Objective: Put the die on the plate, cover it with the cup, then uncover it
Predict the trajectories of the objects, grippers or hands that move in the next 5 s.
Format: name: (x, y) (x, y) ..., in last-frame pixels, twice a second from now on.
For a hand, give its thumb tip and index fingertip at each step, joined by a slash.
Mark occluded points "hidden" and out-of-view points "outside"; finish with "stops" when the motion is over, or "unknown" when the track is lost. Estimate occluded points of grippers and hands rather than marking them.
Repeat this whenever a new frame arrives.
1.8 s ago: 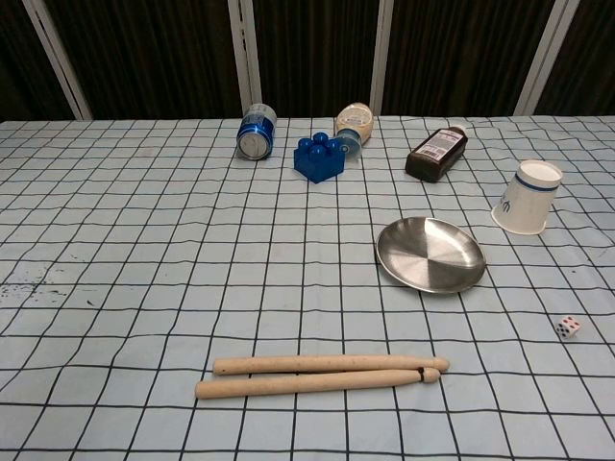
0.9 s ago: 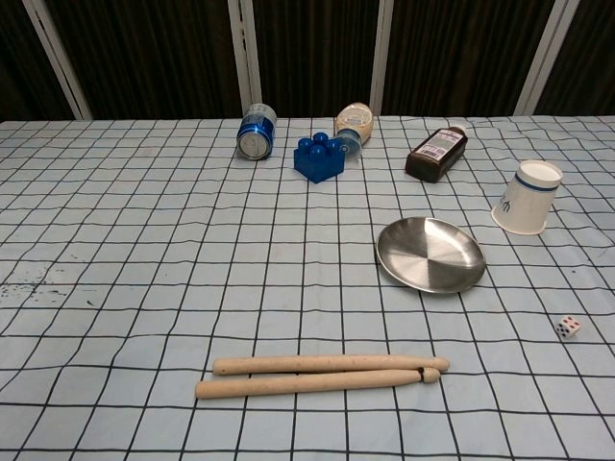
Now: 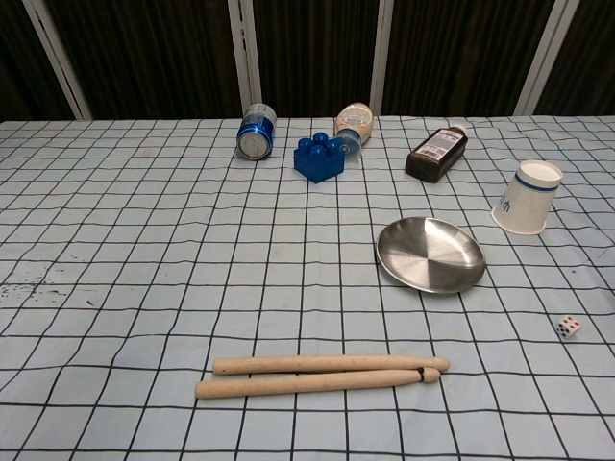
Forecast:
white die: (567, 327) (567, 327) (567, 327) (567, 327) (567, 327) (565, 325) (565, 324) (563, 325) (562, 299) (493, 278) (436, 260)
robot hand with orange thumb: outside (589, 341)/(549, 285) (578, 333)/(553, 296) (577, 331)/(557, 304) (574, 333)/(553, 307) (568, 332)/(551, 311) (572, 331)/(558, 312) (569, 330)/(557, 313) (567, 304)/(556, 287) (498, 284)/(488, 267) (440, 265)/(431, 250)

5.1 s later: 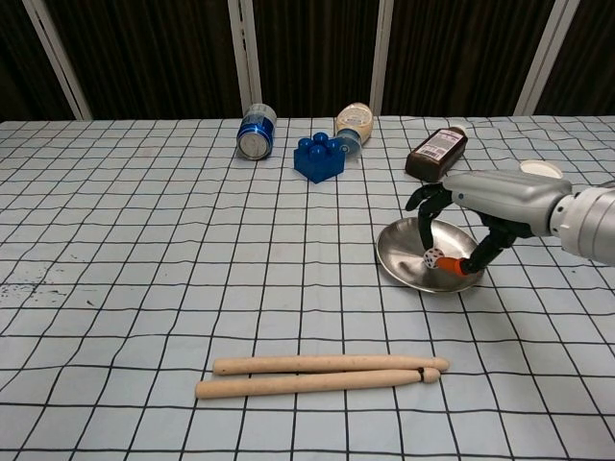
robot hand with orange thumb: (437, 262)/(429, 248) (442, 264)/(433, 250) (442, 256)/(434, 243) (446, 271)/(438, 214) (464, 248)/(454, 178) (509, 201)/(500, 126) (548, 185)/(533, 112) (553, 193)/(550, 131) (551, 197)/(535, 149) (545, 188)/(529, 157) (541, 188)/(525, 159)

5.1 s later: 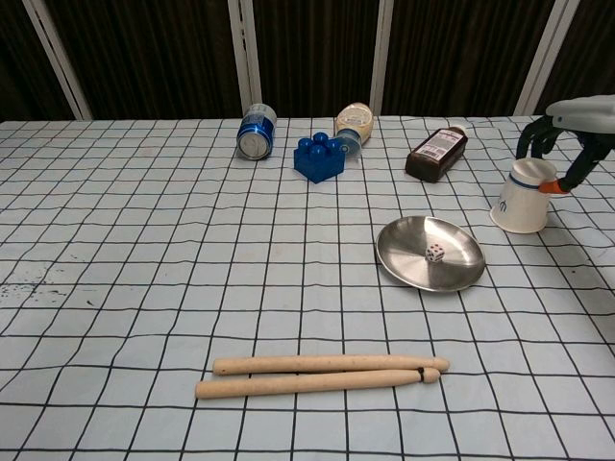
white paper cup: (525, 196) (513, 179) (469, 209) (439, 231) (443, 239) (426, 236) (429, 226) (454, 235) (429, 246) (441, 231) (445, 233)
robot hand with orange thumb: (540, 188)/(525, 159) (530, 170)/(514, 140) (490, 202)/(464, 165) (458, 223)/(433, 190) (461, 231)/(437, 199) (442, 228)/(419, 197) (445, 219)/(422, 189) (472, 227)/(446, 195) (446, 238)/(420, 205) (460, 225)/(437, 193) (465, 227)/(442, 194)

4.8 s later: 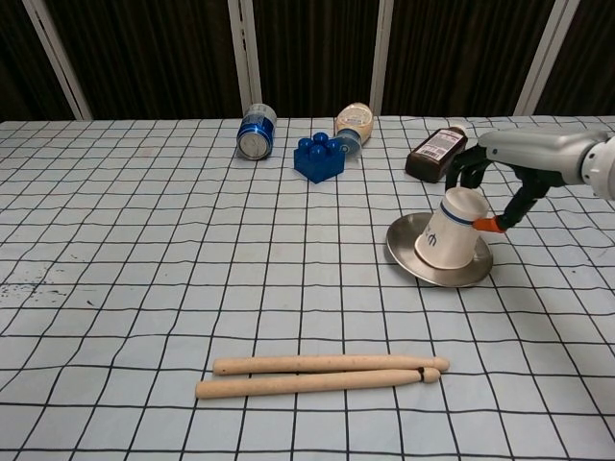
white paper cup: (453, 230) (433, 237) (439, 229) (458, 232) (455, 228) (454, 218) (490, 191) (550, 159) (589, 192) (587, 208) (588, 207)
round metal plate: (440, 250) (435, 254) (438, 249) (451, 246) (449, 243) (450, 238) (462, 235) stops
robot hand with orange thumb: (474, 225)/(451, 191) (452, 232)/(428, 199) (457, 224)/(435, 191) (478, 229)/(455, 195) (473, 224)/(451, 191) (472, 214)/(451, 180) (510, 188)/(488, 149) (572, 156)/(551, 117) (611, 187)/(590, 155) (610, 204)/(589, 173) outside

